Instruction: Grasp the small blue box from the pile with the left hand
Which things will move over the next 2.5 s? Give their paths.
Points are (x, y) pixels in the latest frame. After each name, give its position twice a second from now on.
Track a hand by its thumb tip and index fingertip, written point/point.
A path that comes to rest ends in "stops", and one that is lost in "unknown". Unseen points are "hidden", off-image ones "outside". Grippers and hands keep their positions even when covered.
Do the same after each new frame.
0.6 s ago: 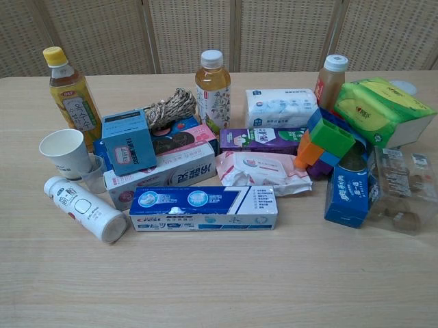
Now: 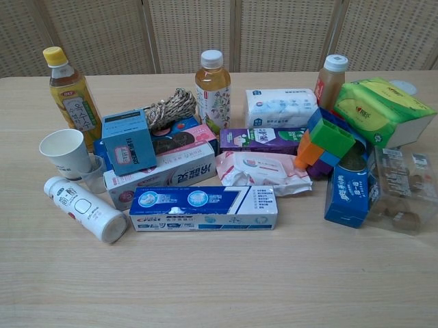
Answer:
small blue box: (129, 141) (129, 141) (129, 141) (132, 141) (144, 137) (147, 136)
left robot hand: outside outside (46, 137)/(89, 77) (94, 146)/(137, 95) (129, 152)/(168, 108) (133, 145)/(164, 107)

